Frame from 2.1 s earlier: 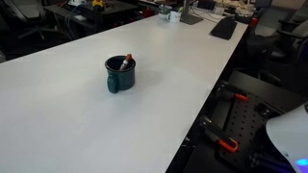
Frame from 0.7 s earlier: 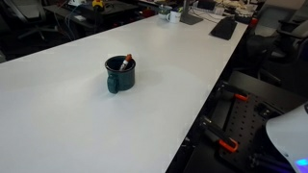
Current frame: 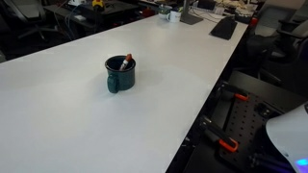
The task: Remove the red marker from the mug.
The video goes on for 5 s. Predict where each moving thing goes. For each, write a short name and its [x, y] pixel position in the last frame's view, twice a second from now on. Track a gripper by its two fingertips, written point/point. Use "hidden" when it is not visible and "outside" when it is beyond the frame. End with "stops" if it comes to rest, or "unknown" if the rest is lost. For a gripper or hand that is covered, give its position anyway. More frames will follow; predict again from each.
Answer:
gripper: outside outside outside [125, 12]/[127, 23] [132, 32]/[136, 42] [131, 36]/[138, 44] [131, 42]/[139, 51] [130, 42]/[138, 52] [111, 49]/[120, 61] [108, 53]/[115, 64] [112, 56]/[118, 66]

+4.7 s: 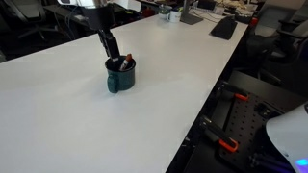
red marker: [122, 68] [122, 68] [122, 68] [122, 68] [125, 68] [128, 69] [122, 62] [113, 45] [113, 31] [125, 32] [136, 39]
dark green mug: [120, 74] [120, 74] [120, 74] [120, 74] [122, 73] [124, 74] [121, 75] [116, 75] stops
gripper: [110, 56]/[117, 65] [113, 56]/[119, 65] [115, 56]/[120, 64] [123, 59]/[127, 65] [129, 61]/[133, 67] [133, 63]/[135, 65] [130, 60]/[132, 62] [118, 35]/[119, 37] [118, 18]/[117, 21] [131, 27]/[131, 30] [141, 35]/[140, 38]

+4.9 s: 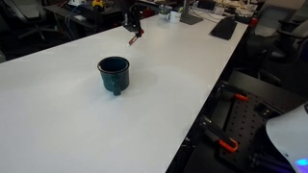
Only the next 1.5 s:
red marker: [136, 37] [137, 47] [138, 56] [139, 64]
gripper: [140, 33]/[139, 36] [144, 50]/[143, 52] [145, 55]/[144, 57] [150, 64]/[148, 73]

